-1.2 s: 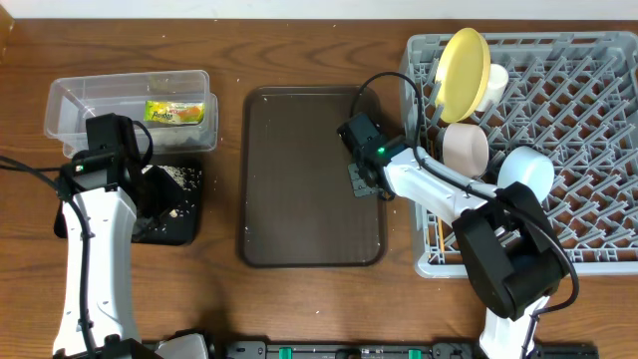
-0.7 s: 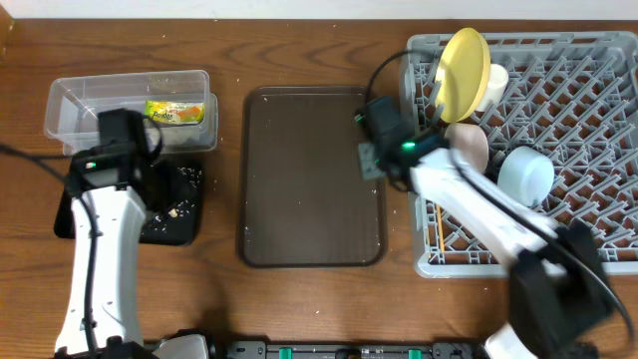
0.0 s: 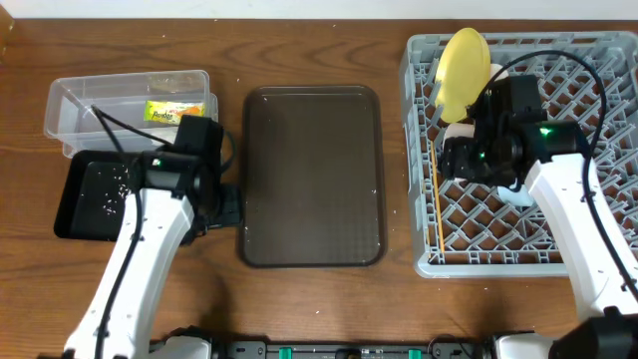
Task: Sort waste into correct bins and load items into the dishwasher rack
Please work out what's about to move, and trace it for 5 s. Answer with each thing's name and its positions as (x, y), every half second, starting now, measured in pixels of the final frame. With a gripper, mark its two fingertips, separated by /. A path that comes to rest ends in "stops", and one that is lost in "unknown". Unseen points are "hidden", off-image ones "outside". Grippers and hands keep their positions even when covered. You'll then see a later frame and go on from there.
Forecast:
robot's left gripper: (203, 218)/(234, 214) (180, 232)/(227, 226) (175, 237)/(226, 231) stops
robot's right gripper: (439, 166)/(473, 171) (438, 191)/(490, 191) (456, 218)/(510, 220) (457, 225)/(512, 228) (495, 219)/(552, 230) (496, 198)/(550, 208) (471, 203)/(525, 203) stops

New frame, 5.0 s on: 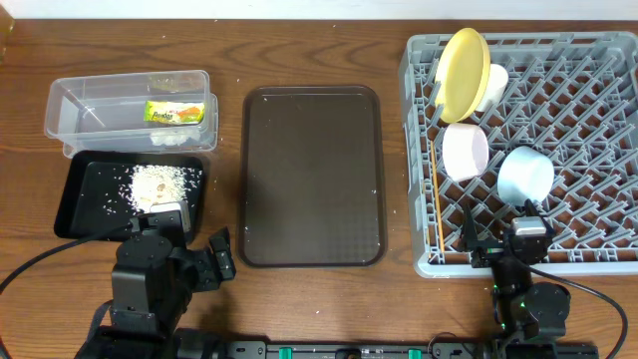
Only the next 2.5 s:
robot's left gripper: (175, 237)/(226, 231) (172, 239)/(224, 232) (170, 222)/(216, 211) (172, 208)/(220, 202) stops

